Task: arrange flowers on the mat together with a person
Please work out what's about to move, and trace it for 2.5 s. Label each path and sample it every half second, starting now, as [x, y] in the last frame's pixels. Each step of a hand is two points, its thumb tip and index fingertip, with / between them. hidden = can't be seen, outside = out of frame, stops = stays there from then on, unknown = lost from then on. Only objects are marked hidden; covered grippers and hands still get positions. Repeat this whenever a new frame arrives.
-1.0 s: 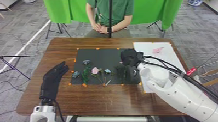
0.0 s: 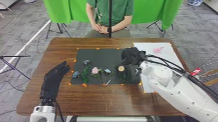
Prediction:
pink flower: [158, 50] hidden [158, 50] [153, 54] [133, 68] [129, 71]
left robot hand: [69, 67]/[65, 62] [70, 68]/[66, 62] [71, 67]/[67, 61] [71, 67]/[68, 61] [71, 65]/[68, 60] [71, 62]/[67, 56]
right robot hand: [122, 63]/[122, 58] [161, 16]/[157, 10] [156, 62]/[161, 55] [157, 65]/[163, 59] [157, 63]/[161, 57] [150, 62]/[152, 57]
human hand on the left: [100, 25]/[100, 29] [100, 22]/[100, 28] [140, 32]/[147, 31] [149, 48]/[153, 49] [134, 65]/[133, 68] [133, 31]/[134, 34]

